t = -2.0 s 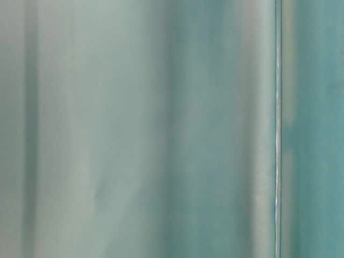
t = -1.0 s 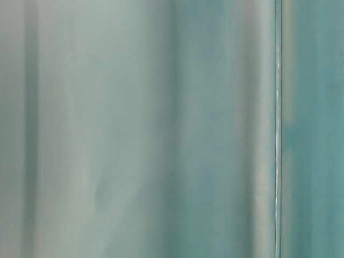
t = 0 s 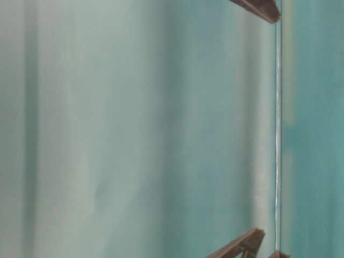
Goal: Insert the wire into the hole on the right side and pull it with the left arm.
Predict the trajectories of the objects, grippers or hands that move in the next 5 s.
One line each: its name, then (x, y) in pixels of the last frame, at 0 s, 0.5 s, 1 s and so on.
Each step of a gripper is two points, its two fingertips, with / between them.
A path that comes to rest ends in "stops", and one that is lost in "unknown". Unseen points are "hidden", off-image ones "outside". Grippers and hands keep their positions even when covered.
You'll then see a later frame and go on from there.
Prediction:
thin white wire: hidden hidden hidden hidden hidden hidden hidden hidden (309, 67) (315, 57) (315, 49)
left gripper: (261, 231)/(285, 254) (273, 225)/(301, 248) (278, 223)/(307, 245) (279, 223)/(308, 245) (279, 223)/(308, 245) (280, 224)/(309, 246) (281, 225)/(310, 247) (282, 225)/(310, 247) (283, 227)/(310, 249) (292, 232)/(315, 257) (314, 237)/(334, 257)
right gripper: (276, 20)/(296, 0) (318, 32)/(330, 10) (343, 47)/(343, 26) (343, 62)/(343, 43) (343, 67)/(343, 51) (343, 66)/(343, 56) (343, 66)/(343, 61) (337, 68)/(338, 65) (305, 60)/(311, 55) (311, 41)/(316, 37) (312, 15)/(317, 11)

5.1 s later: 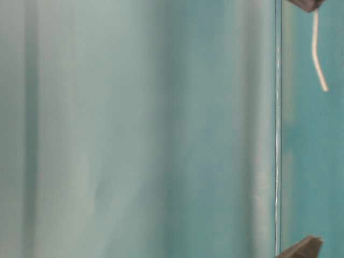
left gripper: (319, 239)/(339, 257) (343, 228)/(343, 257) outside outside outside outside outside outside outside outside outside

